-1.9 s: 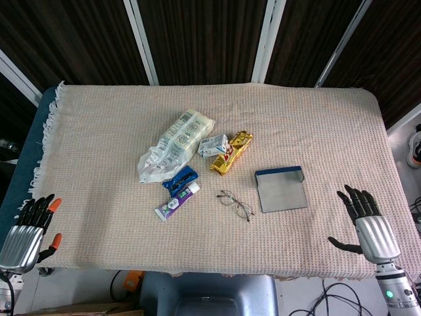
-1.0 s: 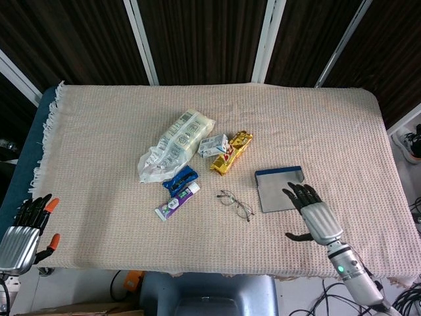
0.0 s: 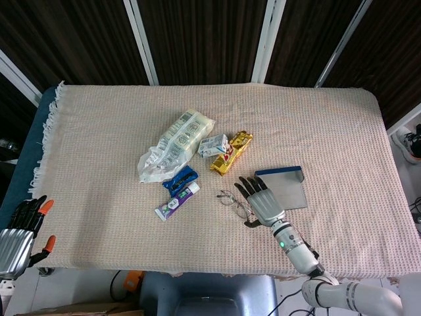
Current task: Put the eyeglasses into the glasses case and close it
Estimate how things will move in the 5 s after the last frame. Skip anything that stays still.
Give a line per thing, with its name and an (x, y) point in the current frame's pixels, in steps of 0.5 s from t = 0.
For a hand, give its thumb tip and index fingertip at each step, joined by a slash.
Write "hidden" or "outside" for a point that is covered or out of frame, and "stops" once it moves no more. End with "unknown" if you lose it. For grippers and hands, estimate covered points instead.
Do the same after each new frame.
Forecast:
wire-frame eyeglasses: (236, 205) (235, 204) (238, 207) (239, 208) (239, 208) (239, 208) (238, 209) (236, 210) (236, 210) (238, 206) (263, 198)
right robot hand: (245, 223)/(235, 184) (247, 220)/(238, 182) (252, 208)/(245, 170) (253, 210)/(241, 176) (245, 211)/(233, 188) (240, 210)/(229, 194) (236, 209)/(228, 199) (234, 209)/(228, 202) (236, 210)/(230, 202) (238, 208)/(231, 200) (260, 203)/(254, 195)

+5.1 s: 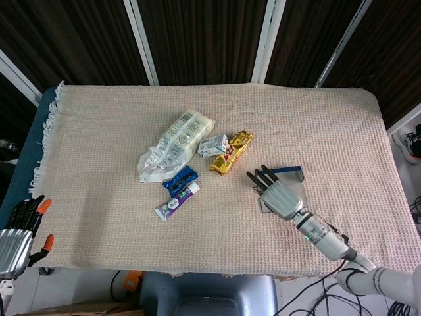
wire-frame eyeglasses: (270, 197) (285, 195) (276, 199) (275, 201) (275, 196) (276, 193) (276, 193) (276, 193) (273, 188) (272, 184) (273, 183)
right robot hand: (265, 202)/(259, 194) (281, 199)/(276, 189) (273, 201)/(270, 190) (275, 201)/(273, 190) (275, 194)/(271, 182) (277, 192)/(271, 173) (278, 193)/(270, 168) (276, 191)/(267, 167) (272, 184)/(262, 160) (270, 180)/(262, 155) (274, 187)/(265, 160)

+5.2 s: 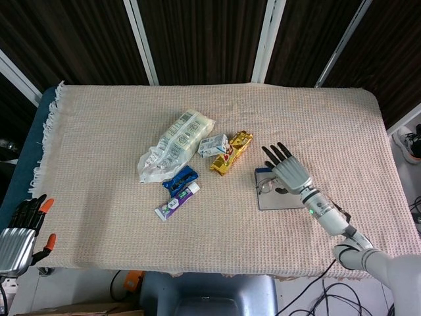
wire-frame eyeglasses: (273, 182) (273, 182) (273, 182) (274, 182) (275, 181) (277, 179) (278, 178) (279, 179) (279, 179) (278, 177) (276, 172)
blue folding glasses case: (280, 188) (280, 188) (280, 188) (280, 188) (280, 188) (280, 188) (280, 188) (280, 188) (280, 188) (280, 185) (279, 179)
right robot hand: (276, 190)/(266, 163) (260, 198)/(250, 181) (254, 200)/(246, 188) (257, 198)/(249, 187) (263, 195)/(255, 185) (270, 189)/(264, 179) (274, 187)/(267, 172) (284, 219)/(278, 196) (283, 214)/(280, 193) (284, 207)/(283, 188) (285, 198)/(284, 186)

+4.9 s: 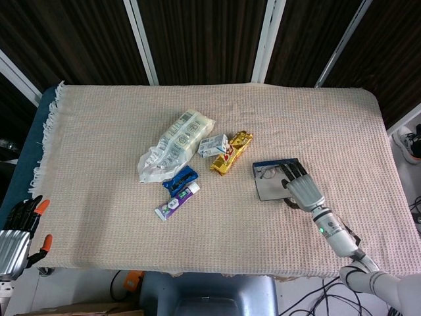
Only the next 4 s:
wire-frame eyeglasses: (276, 172) (276, 171) (278, 176) (278, 184) (280, 189) hidden hidden hidden hidden
blue folding glasses case: (279, 179) (278, 176) (280, 179) (280, 185) (281, 193) stops
right robot hand: (285, 199)/(284, 186) (284, 193)/(283, 182) (283, 189)/(281, 180) (282, 194)/(281, 187) (286, 201)/(284, 192) (289, 200)/(286, 190) (293, 193)/(286, 181) (295, 190)/(284, 174) (299, 202)/(293, 169)

